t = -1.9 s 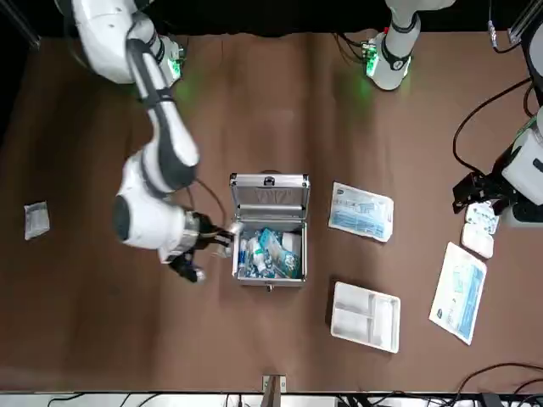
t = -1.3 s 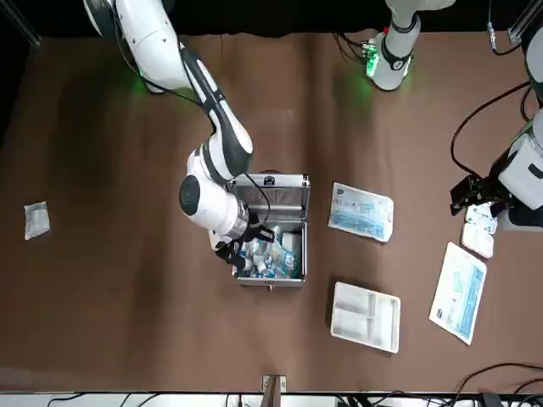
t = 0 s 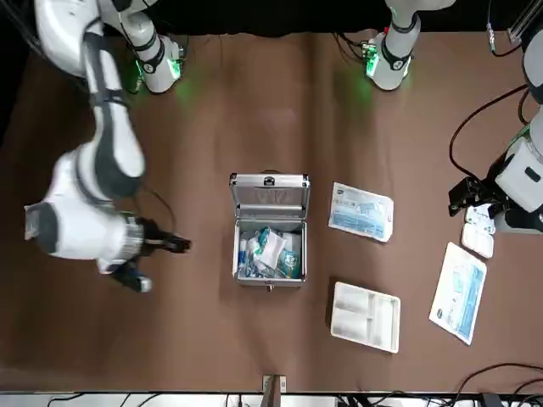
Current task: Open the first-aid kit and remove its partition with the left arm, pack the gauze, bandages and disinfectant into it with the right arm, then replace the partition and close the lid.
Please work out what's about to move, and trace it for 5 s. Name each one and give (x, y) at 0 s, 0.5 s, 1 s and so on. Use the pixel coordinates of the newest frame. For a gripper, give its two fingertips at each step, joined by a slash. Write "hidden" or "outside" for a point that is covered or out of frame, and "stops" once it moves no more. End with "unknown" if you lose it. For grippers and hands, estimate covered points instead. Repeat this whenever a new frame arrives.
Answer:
white bandage in clear wrapper: (36, 220) (36, 220) (36, 220) (37, 220) (37, 220) (37, 219) (37, 219) (47, 222) (80, 232) (134, 241) (204, 245)
left gripper: (191, 242)/(187, 249) (138, 228)/(135, 234) (86, 214)/(83, 220) (44, 203)/(40, 209) (43, 204)/(36, 218) (42, 205)/(32, 227) (41, 207)/(33, 224) (50, 212)/(47, 217) (83, 222)/(81, 227) (138, 231)/(137, 236) (209, 232)/(207, 237)
right gripper: (451, 215)/(490, 217) (451, 215)/(490, 218) (450, 216)/(489, 218) (450, 217)/(489, 219) (449, 218)/(488, 219) (449, 218)/(488, 220) (449, 219)/(488, 220) (450, 220)/(489, 221) (451, 221)/(490, 223) (449, 223)/(488, 225) (446, 230)/(484, 232)

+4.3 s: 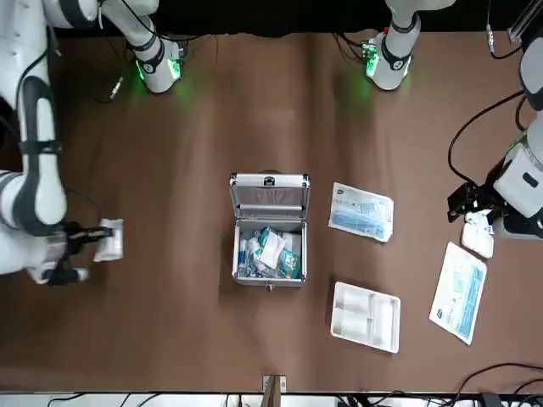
white bandage in clear wrapper: (109, 240) (182, 242) (248, 249) (275, 248) (276, 252) stops
left gripper: (114, 230)/(112, 235) (187, 232)/(185, 237) (254, 232)/(252, 237) (281, 231)/(277, 236) (282, 238)/(278, 243) (283, 240)/(278, 245) (284, 244)/(275, 243) (270, 238)/(264, 243) (195, 226)/(193, 234) (130, 216)/(129, 224) (98, 218)/(96, 226)
right gripper: (451, 221)/(490, 223) (447, 228)/(485, 229) (444, 234)/(481, 237) (440, 245)/(476, 247) (435, 254)/(470, 256) (424, 267)/(458, 270) (392, 294)/(420, 298) (368, 308)/(391, 312) (362, 309)/(384, 314) (363, 311)/(380, 315) (367, 312)/(372, 314)

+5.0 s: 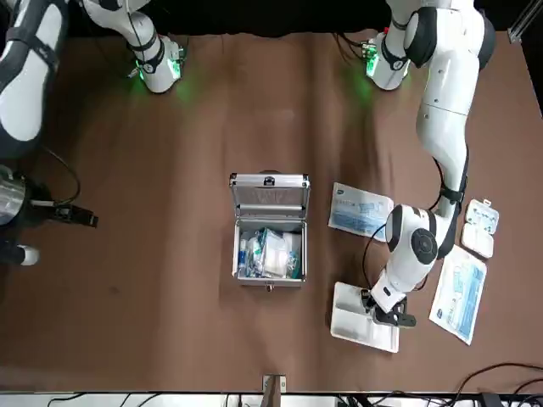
white plastic partition tray: (366, 317) (364, 320) (375, 315) (358, 296) (326, 275) (298, 259) (282, 255) (274, 253) (270, 252) stops
left gripper: (98, 218)/(96, 226) (80, 195)/(78, 203) (65, 160)/(62, 167) (46, 160)/(41, 167) (42, 156)/(37, 162) (43, 154)/(38, 160) (43, 154)/(38, 160) (44, 153)/(40, 161) stops
right gripper: (367, 312)/(372, 314) (370, 314)/(374, 315) (381, 309)/(385, 311) (367, 289)/(372, 291) (335, 269)/(340, 270) (305, 252)/(310, 254) (289, 248)/(294, 249) (280, 246)/(285, 248) (276, 246)/(281, 247) stops

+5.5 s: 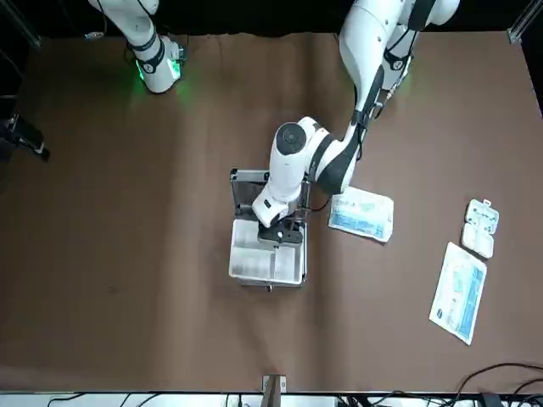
right gripper: (273, 246)/(278, 247) (274, 246)/(279, 246) (274, 245)/(279, 246) (275, 246)/(280, 247) (276, 246)/(281, 247) (275, 247)/(284, 248) (272, 250)/(292, 252) (275, 243)/(305, 245) (290, 213)/(321, 213) (286, 187)/(316, 186) (270, 184)/(295, 188)

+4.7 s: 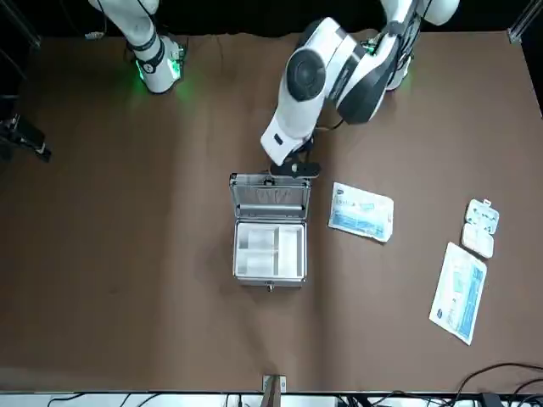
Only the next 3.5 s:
silver first-aid case with hinged lid: (270, 230) (270, 233) (270, 247) (270, 251) stops
right gripper: (274, 176)/(304, 176) (269, 193)/(292, 198) (280, 216)/(303, 222) (299, 225)/(326, 230) (364, 217)/(405, 222) (451, 196)/(492, 192) (466, 183)/(506, 179) (456, 178)/(495, 177)

